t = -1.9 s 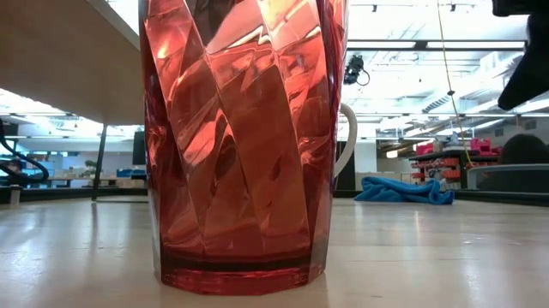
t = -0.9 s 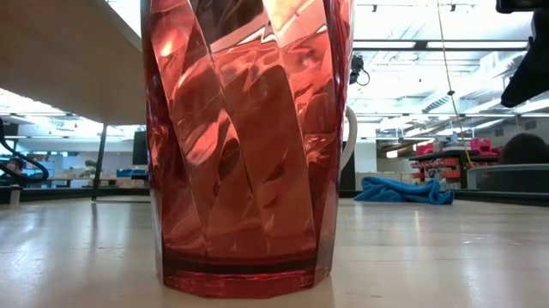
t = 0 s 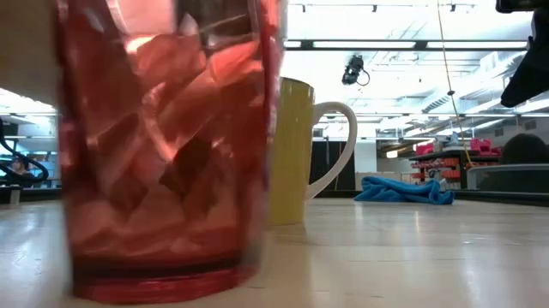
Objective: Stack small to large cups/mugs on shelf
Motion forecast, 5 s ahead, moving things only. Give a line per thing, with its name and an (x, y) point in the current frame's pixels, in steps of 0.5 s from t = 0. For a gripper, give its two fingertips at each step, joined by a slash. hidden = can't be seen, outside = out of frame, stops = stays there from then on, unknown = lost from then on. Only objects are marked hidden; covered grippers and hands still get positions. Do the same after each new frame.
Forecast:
red translucent faceted cup: (168, 124) hidden (178, 1) hidden hidden hidden hidden hidden hidden hidden hidden

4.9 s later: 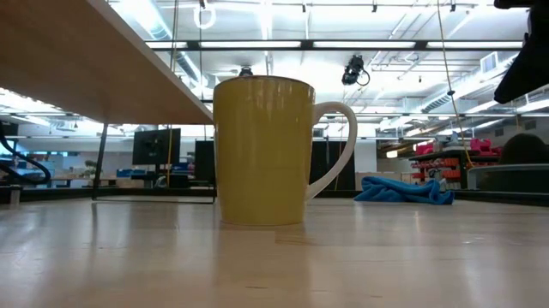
left gripper: outside outside outside outside outside (229, 10)/(236, 0) (231, 14)/(240, 2) (235, 41)/(245, 30) (239, 72)/(250, 63) (238, 94)/(249, 87) (239, 108)/(249, 103)
right gripper: (496, 99)/(502, 104) (496, 99)/(502, 104) (496, 99)/(502, 104) (496, 99)/(502, 104) (496, 99)/(502, 104) (481, 91)/(486, 97) (459, 61)/(462, 70) (466, 57)/(470, 65) (477, 58)/(482, 64) (482, 60)/(487, 66) (482, 63)/(487, 68)

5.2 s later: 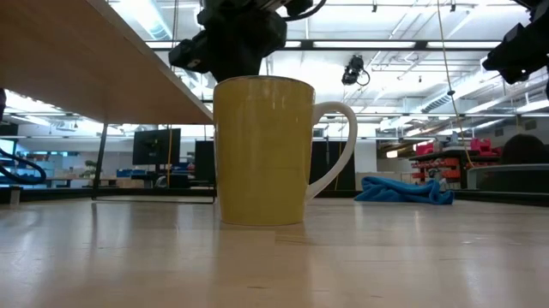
yellow mug with white handle: (269, 150) (274, 148) (279, 147) (304, 105) (376, 0) (306, 3) (263, 3) (225, 1) (166, 2) (118, 6) (118, 10)
left gripper: (239, 112)/(250, 107) (244, 123)/(252, 119) (249, 133)/(254, 130) (273, 92)/(277, 90) outside outside outside outside outside outside outside
right gripper: (482, 64)/(487, 69) (482, 66)/(488, 71) (483, 67)/(488, 72) (483, 68)/(488, 73) (483, 68)/(488, 73) (483, 68)/(488, 73) (486, 66)/(488, 77) (489, 65)/(489, 82) stops

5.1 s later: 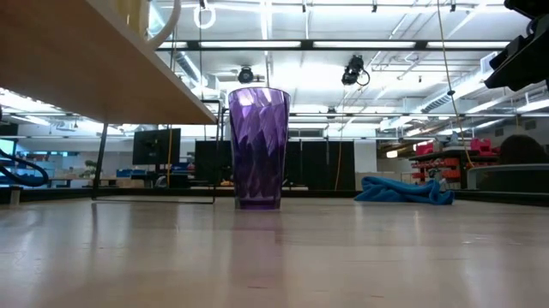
yellow mug with white handle: (118, 10) (111, 8) (104, 6) (101, 5) (97, 4) stops

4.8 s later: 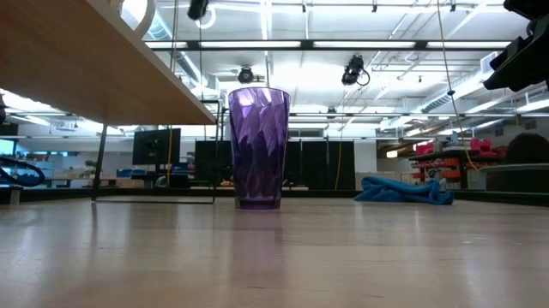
purple translucent faceted cup: (259, 146) (259, 146) (259, 146) (259, 146) (259, 146) (259, 146) (260, 147) (262, 147) (264, 147) (283, 116) (310, 48)
left gripper: (250, 0)/(253, 0) (261, 36)/(266, 29) (254, 58)/(260, 54) (246, 88)/(252, 85) (256, 99)/(261, 98) (251, 105)/(256, 104) (251, 108)/(256, 106) (250, 115)/(255, 112) (249, 120)/(253, 117) (261, 94)/(264, 92) (278, 35)/(282, 32)

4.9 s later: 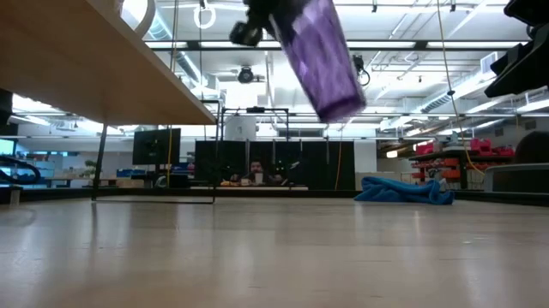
purple translucent faceted cup: (318, 55) (277, 22) (256, 0) (215, 7) (172, 17) (157, 23) (146, 30) (142, 30) (140, 34) stops
left gripper: (287, 42)/(291, 39) (245, 8)/(249, 4) outside outside outside outside outside outside outside outside outside

